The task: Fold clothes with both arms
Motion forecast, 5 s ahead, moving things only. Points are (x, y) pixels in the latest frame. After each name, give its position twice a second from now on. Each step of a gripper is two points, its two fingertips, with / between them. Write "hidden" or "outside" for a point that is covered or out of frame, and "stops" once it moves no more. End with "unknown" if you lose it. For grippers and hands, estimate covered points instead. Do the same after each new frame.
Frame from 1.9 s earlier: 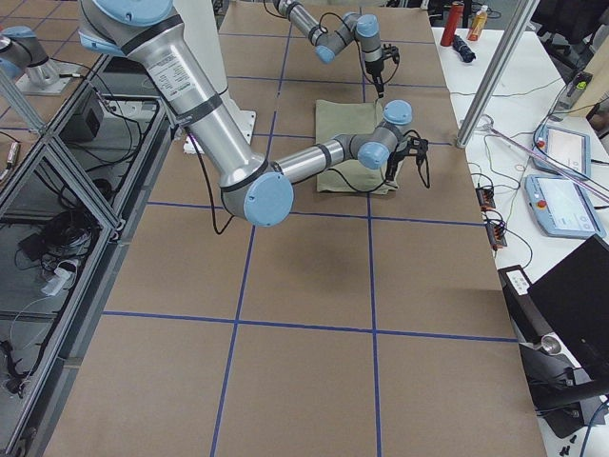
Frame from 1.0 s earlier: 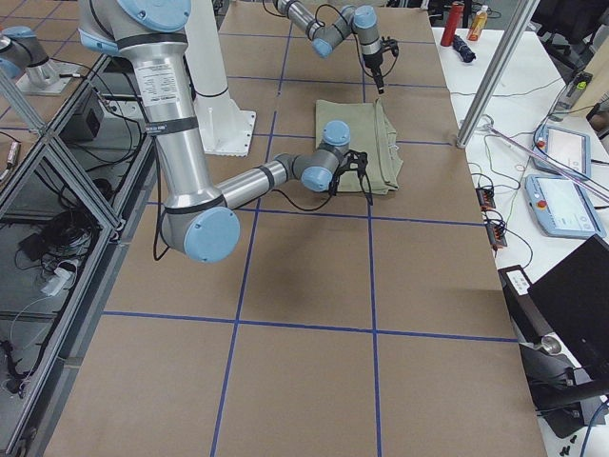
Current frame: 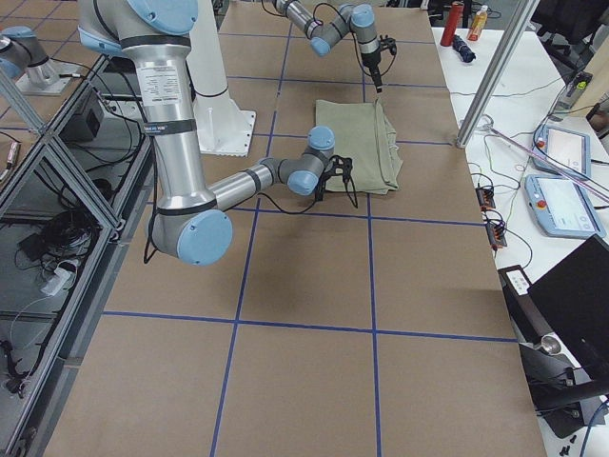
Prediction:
olive green shirt: (356, 146) (356, 146) (353, 147) (326, 156) (298, 166) (288, 169) stops
robot's left gripper: (375, 82)/(378, 93) (374, 82)/(378, 93) (374, 82)/(377, 93) (374, 82)/(377, 93) (374, 81)/(378, 92) (372, 83)/(375, 94) (344, 96)/(347, 105) (312, 109)/(317, 118) (301, 114)/(307, 123) (298, 116)/(304, 124) (299, 122)/(301, 123)
robot's right gripper: (323, 179)/(320, 198) (324, 180)/(321, 197) (321, 187)/(321, 188) (301, 183)/(301, 183) (241, 178)/(241, 179) (212, 173)/(211, 177) (247, 155)/(242, 175) (282, 149)/(275, 173) (288, 150)/(281, 174) stops

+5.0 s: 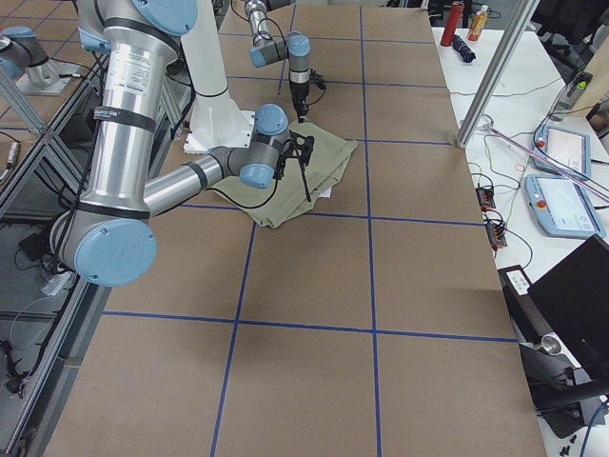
olive green shirt: (288, 169) (297, 164) (306, 159) (318, 155) (331, 151) (344, 147) (354, 144) stops
robot's left gripper: (299, 122)/(300, 123) (305, 120)/(305, 121) (328, 110)/(328, 111) (342, 111)/(342, 112) (366, 109)/(366, 110) (388, 110)/(389, 111) (405, 115)/(405, 116) (410, 110)/(413, 115) (404, 98)/(407, 107) (385, 81)/(386, 90) (368, 67)/(368, 76)
robot's right gripper: (288, 150)/(282, 174) (293, 149)/(286, 174) (299, 145)/(292, 170) (300, 144)/(294, 169) (301, 145)/(295, 170) (301, 146)/(294, 171) (301, 148)/(294, 172) (304, 155)/(297, 179) (308, 159)/(304, 182) (316, 144)/(315, 163) (311, 141)/(315, 157)

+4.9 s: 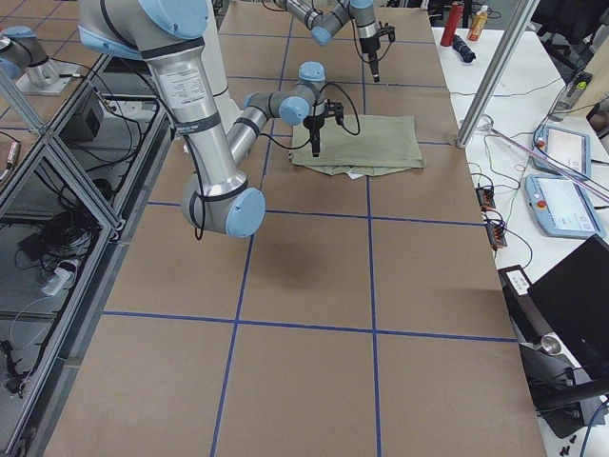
robot's left gripper: (372, 70)/(372, 79) (360, 60)/(359, 69) (358, 61)/(358, 70) (357, 63)/(357, 72) (357, 64)/(356, 72) (356, 65)/(355, 73) stops
robot's right gripper: (313, 140)/(315, 156) (306, 147)/(312, 161) (302, 153)/(308, 167) (301, 156)/(308, 170) (302, 161)/(308, 174) (301, 169)/(307, 182) (300, 175)/(307, 189) (307, 173)/(315, 186) (317, 158)/(325, 171) (313, 163)/(321, 176) (310, 168)/(318, 181)

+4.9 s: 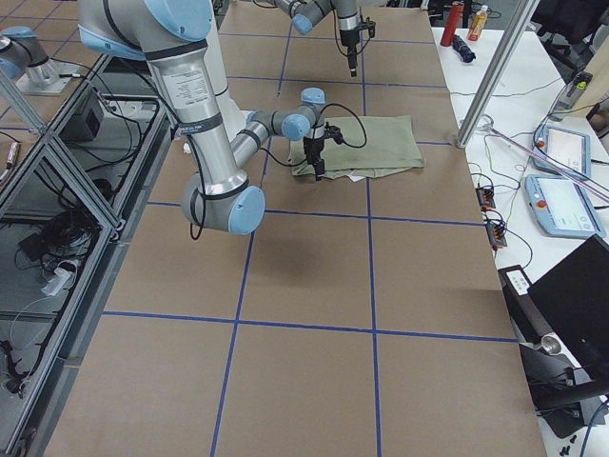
robot's left gripper: (354, 68)/(354, 77) (355, 68)/(354, 77) (354, 70)/(354, 79) (354, 70)/(354, 80) (354, 69)/(354, 78) (356, 66)/(355, 74) (356, 65)/(355, 74) (356, 65)/(355, 74) (356, 66)/(355, 75) (339, 79)/(340, 86) (301, 105)/(305, 111)
robot's right gripper: (310, 167)/(318, 180) (313, 169)/(321, 182) (316, 177)/(324, 190) (321, 180)/(329, 193) (334, 162)/(342, 176) (351, 160)/(359, 173) (362, 166)/(370, 179) (371, 172)/(381, 185) (374, 169)/(384, 183) (366, 154)/(375, 170) (349, 147)/(357, 165)

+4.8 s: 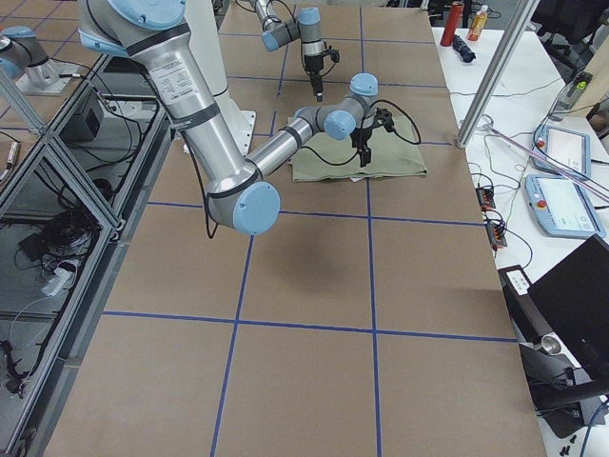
robot's left gripper: (318, 95)/(321, 101) (290, 112)/(294, 120) (289, 115)/(294, 123) (291, 117)/(295, 125) (292, 120)/(295, 127) (293, 123)/(294, 126) (293, 123)/(293, 123) (290, 119)/(290, 119) stops
robot's right gripper: (355, 149)/(363, 166) (346, 148)/(353, 167) (345, 150)/(352, 169) (346, 152)/(353, 170) (346, 153)/(353, 171) (346, 153)/(353, 172) (343, 152)/(349, 171) (323, 146)/(320, 164) (302, 149)/(293, 165) (297, 157)/(287, 171) (297, 156)/(287, 171)

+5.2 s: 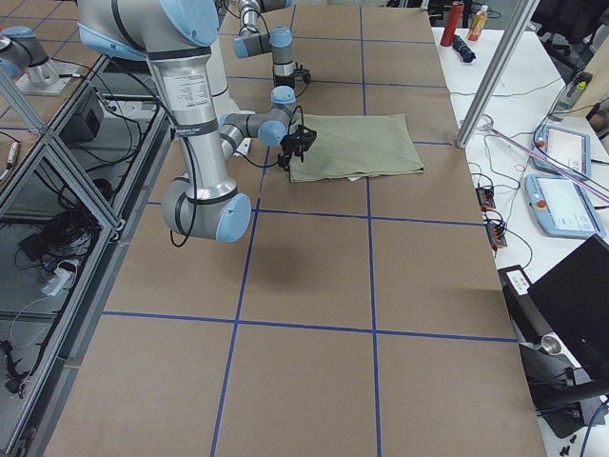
olive green shirt: (351, 147) (351, 146) (351, 145) (350, 145) (339, 142) (328, 140) (326, 139) (333, 139) (340, 139) (343, 139) (346, 140)
robot's left gripper: (288, 119)/(288, 119) (288, 119)/(288, 119) (288, 119)/(289, 120) (288, 119)/(288, 119) (281, 113)/(281, 113) (263, 103)/(263, 103) (264, 100)/(264, 100) (296, 92)/(296, 93) (329, 95)/(329, 95) (342, 104)/(342, 104) (349, 107)/(349, 107)
robot's right gripper: (297, 157)/(287, 171) (296, 160)/(289, 170) (293, 164)/(292, 166) (293, 158)/(292, 159) (286, 144)/(286, 145) (272, 132)/(271, 133) (277, 136)/(276, 137) (307, 132)/(306, 134) (330, 134)/(329, 135) (345, 137)/(344, 138) (357, 136)/(356, 138)

